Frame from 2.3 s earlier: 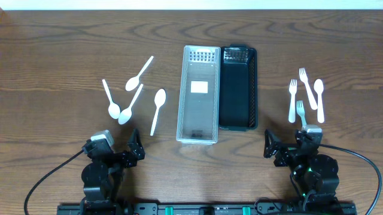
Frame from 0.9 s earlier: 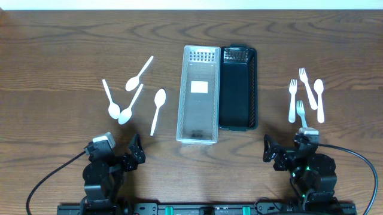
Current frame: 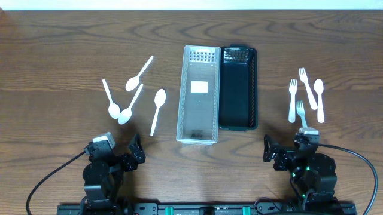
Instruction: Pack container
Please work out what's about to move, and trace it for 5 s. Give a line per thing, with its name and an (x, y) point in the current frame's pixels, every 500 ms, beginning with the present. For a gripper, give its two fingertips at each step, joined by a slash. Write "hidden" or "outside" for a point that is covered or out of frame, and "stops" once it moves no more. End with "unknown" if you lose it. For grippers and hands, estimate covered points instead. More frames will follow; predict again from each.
white plastic fork: (293, 100) (293, 100) (293, 100) (293, 100) (293, 100) (292, 100) (288, 99) (272, 90) (257, 81) (240, 91) (234, 97)
pale green plastic fork: (304, 123) (304, 123) hidden hidden (304, 123) (302, 120) (298, 115) (297, 117) stops
robot's left gripper: (112, 142)/(137, 136) (113, 132)/(140, 128) (109, 121)/(138, 115) (112, 111)/(141, 103) (115, 115)/(143, 107) stops
robot's right gripper: (266, 136)/(293, 137) (264, 131)/(292, 127) (267, 106)/(298, 104) (287, 84)/(318, 90) (283, 100)/(305, 105) (283, 102)/(299, 105) (288, 100)/(294, 102) (295, 93)/(296, 93) (254, 82)/(254, 82) (233, 89)/(251, 89) (303, 97)/(323, 105)

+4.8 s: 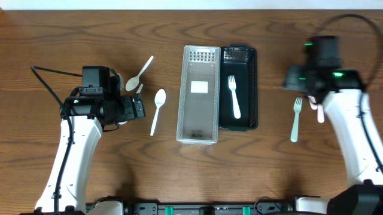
pale green plastic fork: (296, 119) (296, 119) (297, 119) (286, 90) (251, 87) (236, 100) (236, 103) stops
thick-handled white spoon: (320, 100) hidden hidden hidden (320, 100) (320, 100) (320, 100) (320, 100) (322, 99) (326, 98) (278, 69)
robot's right gripper: (291, 79)/(311, 85) (293, 111)/(310, 118) (294, 117)/(300, 119) (287, 92)/(287, 92) (239, 87)/(240, 87) (247, 82)/(264, 82) (318, 92)/(342, 103) (315, 97)/(334, 105) (320, 101)/(330, 106) (322, 109)/(323, 109) (278, 63)/(279, 63)

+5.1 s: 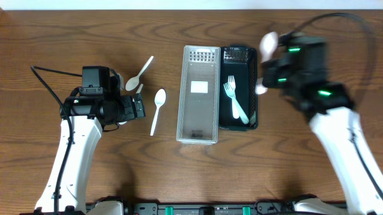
thick-handled white spoon: (265, 62) (241, 81) (226, 93) stops
white plastic fork: hidden hidden hidden (308, 88) (308, 88) (296, 89) (269, 92) (241, 95) (229, 100) (229, 103) (229, 103)
robot's left gripper: (115, 115)/(143, 107) (115, 115)/(143, 107) (115, 115)/(143, 107) (115, 115)/(143, 107) (115, 115)/(143, 107) (115, 115)/(143, 107) (115, 115)/(143, 107) (115, 114)/(143, 107) (117, 116)/(145, 110) (135, 114)/(159, 119) (149, 110)/(164, 114)
robot's right gripper: (258, 68)/(259, 68) (225, 82)/(243, 81) (309, 68)/(334, 75) (305, 90)/(325, 93) (304, 90)/(319, 89) (309, 94)/(309, 94) (296, 59)/(297, 59) (233, 88)/(238, 88) (279, 62)/(297, 67) (308, 75)/(328, 84) (307, 80)/(326, 88)

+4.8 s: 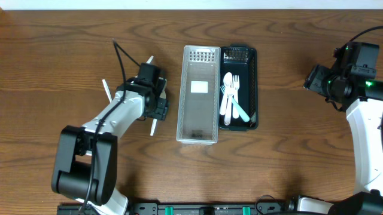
white plastic spoon: (157, 110) (157, 110) (155, 95) (166, 86) (181, 92) (195, 98) (192, 100) stops
white plastic spoon: hidden hidden (130, 106) (130, 106) (130, 106) (130, 106) (130, 106) (130, 106) (130, 106) (130, 108) (139, 111)
robot's left gripper: (146, 107)/(163, 112) (154, 110)/(160, 112) (154, 108)/(154, 108) (201, 79)/(202, 79) (226, 94)/(227, 94) (197, 87)/(206, 88) (151, 78)/(172, 80) (120, 89)/(138, 92) (126, 102)/(138, 106) (128, 108)/(133, 110) (132, 119)/(132, 119)
robot's right gripper: (308, 77)/(327, 86) (306, 81)/(326, 90) (306, 82)/(325, 91) (304, 82)/(323, 90) stops

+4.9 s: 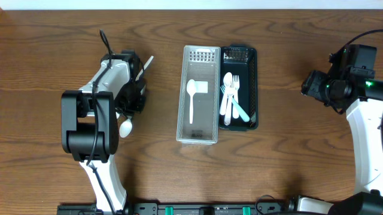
white plastic spoon: (130, 116) (175, 87) (196, 98) (208, 104) stops
white plastic spoon: (139, 75) hidden hidden (139, 75) (139, 75) (139, 75) (140, 76) (142, 82) (156, 88) (193, 90) (198, 99)
robot's left gripper: (130, 118)/(130, 118) (177, 86)/(178, 86) (202, 91)/(209, 93) (146, 67)/(161, 68) (134, 77)/(147, 82) (131, 70)/(145, 76) (134, 74)/(146, 79) (141, 85)/(142, 85) (157, 64)/(158, 64) (194, 88)/(195, 89) (140, 84)/(170, 82)

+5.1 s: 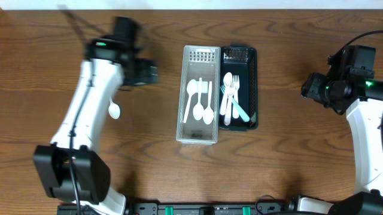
white plastic spoon: (111, 100) (111, 100) (111, 101) (111, 102) (116, 102) (164, 90) (195, 105) (199, 120) stops
robot's left gripper: (119, 84)/(149, 78) (94, 96)/(116, 87) (101, 103)/(115, 97) (109, 105)/(115, 102) (117, 110)/(118, 110) (168, 87)/(168, 87) (192, 98)/(206, 100) (152, 78)/(168, 77) (49, 132)/(96, 125) (27, 168)/(77, 158) (27, 168)/(77, 158)
robot's right gripper: (303, 87)/(321, 94) (303, 87)/(321, 94) (303, 87)/(321, 94) (303, 87)/(321, 94) (303, 87)/(321, 94) (303, 86)/(321, 93) (304, 86)/(320, 93) (310, 69)/(336, 74) (317, 112)/(368, 105) (314, 129)/(364, 122) (314, 129)/(364, 122)

